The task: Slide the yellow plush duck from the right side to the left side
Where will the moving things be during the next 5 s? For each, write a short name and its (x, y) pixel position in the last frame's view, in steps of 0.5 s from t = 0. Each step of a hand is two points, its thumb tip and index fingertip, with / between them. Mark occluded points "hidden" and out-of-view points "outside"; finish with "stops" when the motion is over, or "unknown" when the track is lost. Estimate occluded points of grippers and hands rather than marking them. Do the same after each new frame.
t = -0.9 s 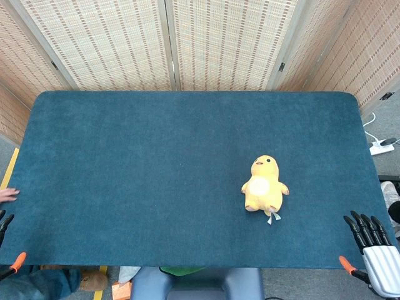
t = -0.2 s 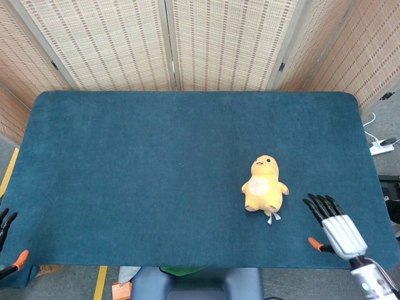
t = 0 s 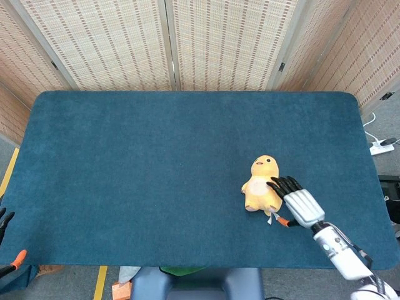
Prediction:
yellow plush duck: (264, 186) (262, 186) (214, 203) (193, 224) (194, 220) (194, 218) (194, 218) (194, 218) (193, 217) (176, 212) (113, 217)
left robot hand: (25, 251)/(14, 212) (23, 251)/(11, 212) (22, 248)/(9, 211) (21, 249)/(8, 211) (25, 251)/(13, 212) (65, 248)/(62, 211) (140, 252)/(155, 219) (185, 253)/(209, 225) (195, 243)/(213, 221) (181, 238)/(193, 221) (118, 243)/(129, 227)
right robot hand: (277, 218)/(267, 183) (264, 207)/(252, 179) (223, 224)/(207, 205) (204, 242)/(186, 225) (224, 246)/(200, 221) (273, 254)/(257, 218) (337, 266)/(340, 221) (361, 268)/(371, 223) (366, 269)/(377, 223) (358, 271)/(367, 226) (338, 274)/(341, 229)

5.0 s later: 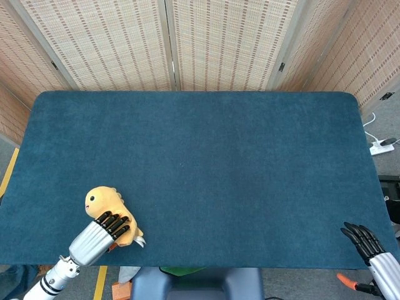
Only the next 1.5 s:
yellow plush duck: (113, 217) (109, 227) (131, 223) (136, 222)
left robot hand: (118, 243)/(129, 227) (112, 250)/(127, 227) (112, 251)/(126, 223) (86, 256)/(93, 222)
right robot hand: (338, 274)/(341, 229) (323, 274)/(323, 230) (323, 278)/(323, 233) (325, 278)/(326, 234)

